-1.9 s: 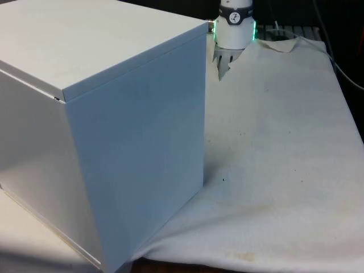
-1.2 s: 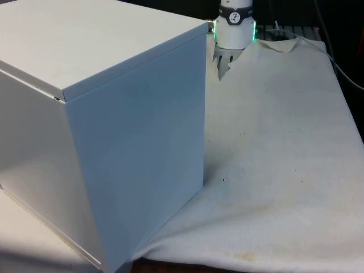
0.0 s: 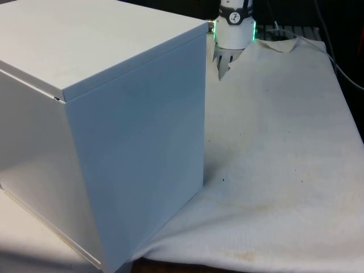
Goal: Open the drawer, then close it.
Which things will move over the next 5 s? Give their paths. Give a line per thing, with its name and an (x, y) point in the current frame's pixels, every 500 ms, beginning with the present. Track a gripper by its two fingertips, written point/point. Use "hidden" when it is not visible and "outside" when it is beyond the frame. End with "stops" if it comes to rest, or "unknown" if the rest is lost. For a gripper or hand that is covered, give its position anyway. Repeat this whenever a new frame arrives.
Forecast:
robot gripper: (198, 6)/(245, 10) (189, 13)/(235, 18) (187, 12)/(231, 17) (179, 10)/(223, 15) (171, 8)/(214, 12) (165, 10)/(207, 14) (158, 12)/(201, 16) (154, 13)/(196, 19) (155, 16)/(195, 21) (157, 20)/(194, 25) (155, 23)/(188, 28)

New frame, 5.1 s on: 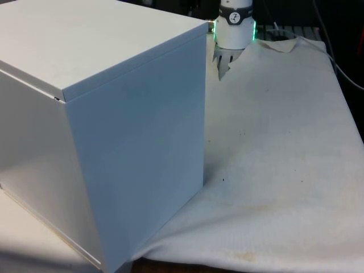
robot gripper: (155, 24)/(187, 29) (151, 25)/(176, 29) (148, 25)/(162, 29) (149, 27)/(155, 30) (148, 28)/(154, 30) (148, 28)/(154, 30) (149, 28)/(155, 29) (151, 27)/(156, 29) (152, 27)/(158, 28) (158, 25)/(163, 27) (169, 21)/(174, 22)

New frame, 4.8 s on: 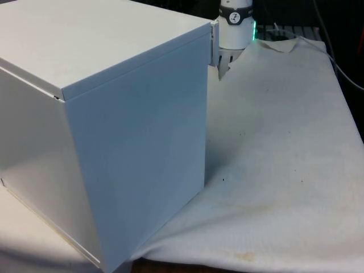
white drawer: (115, 42) (131, 36) (144, 33) (156, 30) (165, 27) (163, 32) (160, 36) (159, 39) stops
robot gripper: (163, 23)/(168, 24) (177, 18)/(182, 19) (188, 17)/(193, 19) (199, 17)/(204, 19) (207, 16)/(213, 18) (204, 22)/(212, 24) (198, 26)/(218, 30) (194, 29)/(222, 34) (194, 30)/(221, 36) (195, 31)/(220, 37) (195, 32)/(215, 37)

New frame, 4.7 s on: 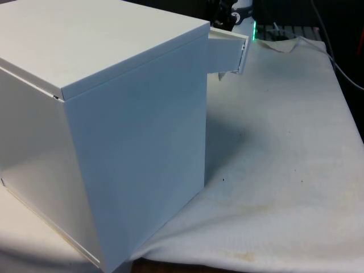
white drawer: (159, 39) (158, 38) (158, 38) (150, 38) (137, 37) (130, 36) hidden hidden hidden hidden hidden
robot gripper: (196, 32)/(219, 38) (195, 32)/(212, 36) (194, 31)/(204, 35) (188, 28)/(195, 31) (179, 24)/(186, 26) (170, 22)/(175, 24) (159, 24)/(165, 26) (148, 26)/(154, 28) (145, 25)/(150, 27) (143, 24)/(148, 26) (144, 21)/(149, 24)

